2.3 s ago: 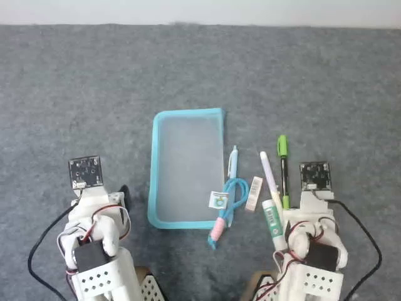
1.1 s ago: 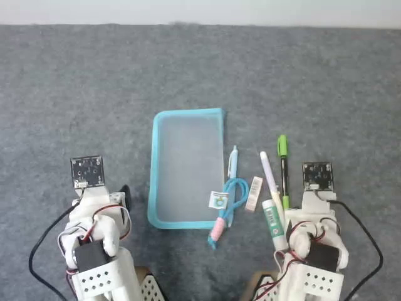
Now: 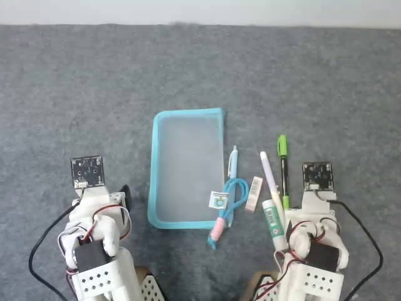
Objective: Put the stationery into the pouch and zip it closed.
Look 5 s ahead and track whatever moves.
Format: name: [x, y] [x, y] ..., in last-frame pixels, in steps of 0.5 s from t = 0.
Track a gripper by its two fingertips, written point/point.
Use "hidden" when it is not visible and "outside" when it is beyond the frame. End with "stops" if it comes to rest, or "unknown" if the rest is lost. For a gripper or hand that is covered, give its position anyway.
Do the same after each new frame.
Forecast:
left gripper: [106, 196]/[125, 186] [106, 196]/[125, 186] [106, 196]/[125, 186] [106, 196]/[125, 186] [108, 195]/[128, 185] [112, 193]/[132, 186] stops
right gripper: [299, 210]/[305, 210] [299, 210]/[305, 210] [299, 210]/[305, 210] [299, 210]/[305, 210] [299, 210]/[305, 210] [289, 199]/[298, 198] [261, 182]/[274, 176] [231, 182]/[247, 172] [223, 202]/[239, 189] [227, 205]/[237, 197] [242, 189]/[247, 186]

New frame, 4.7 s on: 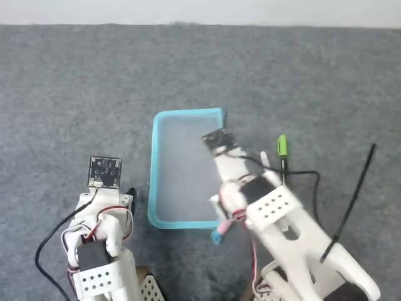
blue-edged mesh zipper pouch: [187, 169] [190, 164] [190, 164] [190, 164] [188, 162] [178, 151] [165, 145] stops
light blue click pen: [231, 186] [234, 185] [234, 185] [234, 185] [232, 183] [237, 174] stops
left gripper: [113, 192]/[133, 188] [113, 192]/[133, 188] [112, 187]/[131, 184] [111, 183]/[130, 180] [104, 185]/[121, 182] [99, 186]/[117, 182] [97, 179]/[114, 175] stops
right gripper: [232, 202]/[237, 198] [248, 181]/[253, 178] [239, 189]/[248, 182] [230, 197]/[242, 186] [222, 195]/[234, 185] [226, 176]/[236, 169] [222, 154]/[234, 148] [232, 172]/[244, 162] [245, 167]/[247, 154] [244, 166]/[244, 156] [239, 166]/[239, 160]

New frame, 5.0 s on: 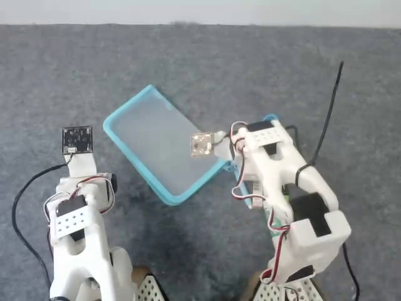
blue-edged mesh zipper pouch: [165, 145] [165, 138] [155, 151] [157, 145] [161, 127] [155, 125] [149, 132] [146, 137] [144, 123] [149, 123] [160, 132]
left gripper: [97, 179]/[114, 175] [97, 179]/[114, 175] [97, 179]/[114, 175] [97, 178]/[114, 174] [134, 160]/[153, 161] [146, 155]/[165, 156] [109, 146]/[131, 141] [102, 147]/[123, 141] [128, 152]/[147, 149] [131, 158]/[148, 157] [117, 164]/[135, 165]
right gripper: [239, 166]/[239, 160] [240, 147]/[244, 144] [212, 177]/[217, 174] [217, 169]/[221, 166] [226, 130]/[231, 127] [214, 130]/[220, 127] [199, 157]/[203, 153] [192, 165]/[196, 160] [179, 155]/[183, 150] [184, 157]/[189, 152] [202, 166]/[206, 162]

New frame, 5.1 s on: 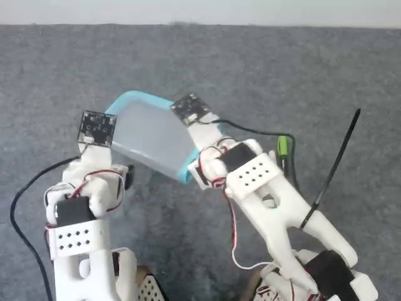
blue-edged mesh zipper pouch: [162, 134] [159, 135] [158, 135] [159, 131] [162, 120] [164, 110] [164, 121] [164, 132] [168, 144] [165, 137] [169, 132]
left gripper: [114, 166]/[132, 166] [148, 166]/[172, 175] [161, 166]/[189, 178] [160, 163]/[186, 175] [157, 161]/[176, 168] [155, 159]/[167, 162] [141, 159]/[153, 159] [127, 159]/[139, 157] [141, 164]/[162, 167] [161, 166]/[187, 178] [154, 160]/[179, 169]
right gripper: [206, 168]/[210, 164] [206, 163]/[210, 158] [204, 163]/[208, 158] [203, 167]/[207, 162] [203, 172]/[208, 167] [204, 176]/[208, 172] [209, 178]/[213, 173] [214, 179]/[219, 175] [220, 175]/[224, 171] [212, 161]/[216, 157] [205, 164]/[209, 160]

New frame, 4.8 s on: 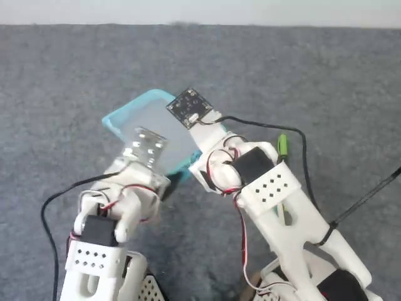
blue-edged mesh zipper pouch: [164, 134] [178, 128] [197, 131] [201, 139] [179, 130] [166, 127] [164, 126] [163, 129] stops
left gripper: [157, 162]/[182, 173] [149, 157]/[174, 164] [146, 156]/[171, 161] [145, 156]/[160, 160] [132, 155]/[136, 155] [127, 157]/[132, 157] [127, 157]/[131, 157] [125, 157]/[129, 157] [123, 157]/[128, 157] stops
right gripper: [206, 162]/[210, 157] [203, 168]/[208, 164] [202, 180]/[206, 175] [202, 191]/[206, 186] [209, 183]/[213, 178] [212, 168]/[217, 164] [226, 161]/[230, 156] [232, 170]/[242, 163] [250, 174]/[262, 169] [268, 178]/[282, 175] [283, 182]/[293, 181]

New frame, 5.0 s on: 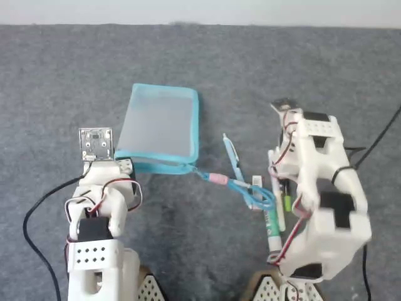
blue-edged mesh zipper pouch: [160, 128] [160, 128] [180, 125] [186, 126] [185, 125] [173, 120] [166, 115] [169, 113] [174, 118] [177, 121] [177, 122]
green and black marker: [286, 174] [293, 176] [278, 161] [247, 186] [223, 188] [209, 155] [188, 127] [153, 108] [158, 109] [162, 109] [162, 110]
white and lilac pen: [276, 191] [276, 191] [276, 191] [276, 191] [276, 191] hidden hidden [276, 191] [276, 191] [275, 188] [279, 174]
left gripper: [121, 157]/[125, 157] [121, 157]/[125, 157] [143, 155]/[148, 156] [147, 156]/[152, 156] [150, 156]/[154, 156] [149, 154]/[154, 154] [148, 153]/[154, 152] [148, 152]/[153, 150] [143, 153]/[148, 152] [141, 154]/[145, 153] [141, 154]/[145, 154]
right gripper: [283, 182]/[293, 181] [291, 184]/[299, 182] [278, 167]/[284, 164] [244, 189]/[249, 184] [219, 190]/[224, 185] [209, 162]/[215, 157] [199, 141]/[208, 135] [196, 136]/[212, 127] [241, 168]/[256, 162] [269, 185]/[280, 182] [276, 174]/[282, 172]

